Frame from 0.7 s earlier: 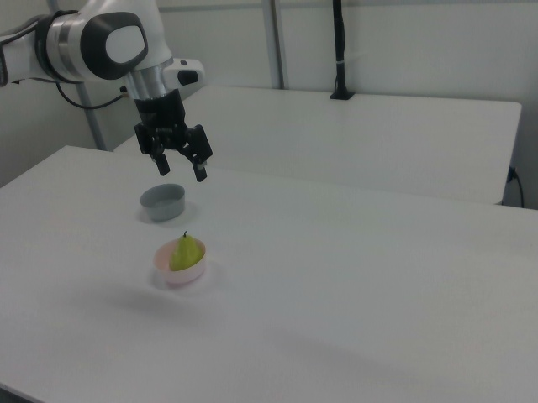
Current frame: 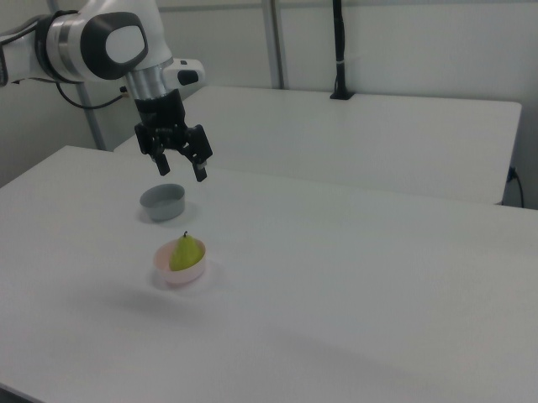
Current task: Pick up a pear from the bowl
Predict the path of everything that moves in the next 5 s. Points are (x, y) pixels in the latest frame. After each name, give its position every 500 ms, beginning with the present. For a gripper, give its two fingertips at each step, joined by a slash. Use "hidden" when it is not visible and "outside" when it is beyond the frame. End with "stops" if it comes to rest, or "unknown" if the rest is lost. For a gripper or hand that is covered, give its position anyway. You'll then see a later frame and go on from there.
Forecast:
green pear: (187, 254) (187, 254) (187, 254) (187, 254) (186, 254) (183, 254) (179, 254) (177, 248) (171, 225) (198, 215) (234, 216)
gripper: (201, 179)/(168, 174) (197, 187)/(163, 182) (189, 218)/(153, 216) (196, 241)/(160, 241) (197, 250)/(163, 250) (197, 255)/(166, 254) (192, 256)/(168, 255) (192, 252)/(168, 252) (185, 227)/(160, 226) (201, 206)/(175, 203) (257, 219)/(232, 215)

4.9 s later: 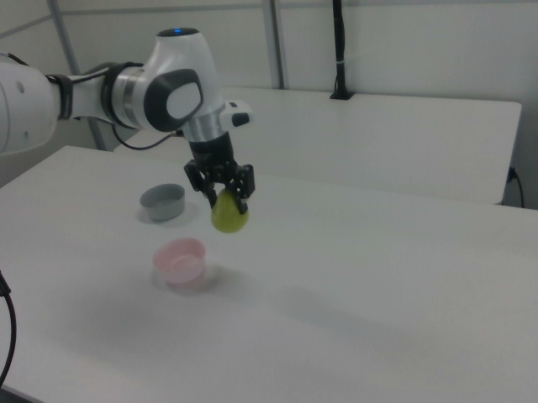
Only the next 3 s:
green pear: (230, 212) (246, 229) (263, 247) (276, 260) stops
gripper: (245, 212)/(219, 209) (292, 240)/(268, 235) (296, 249)/(272, 244) (289, 262)/(262, 256) (289, 247)/(255, 239) (222, 197)/(190, 191) (191, 182)/(158, 178)

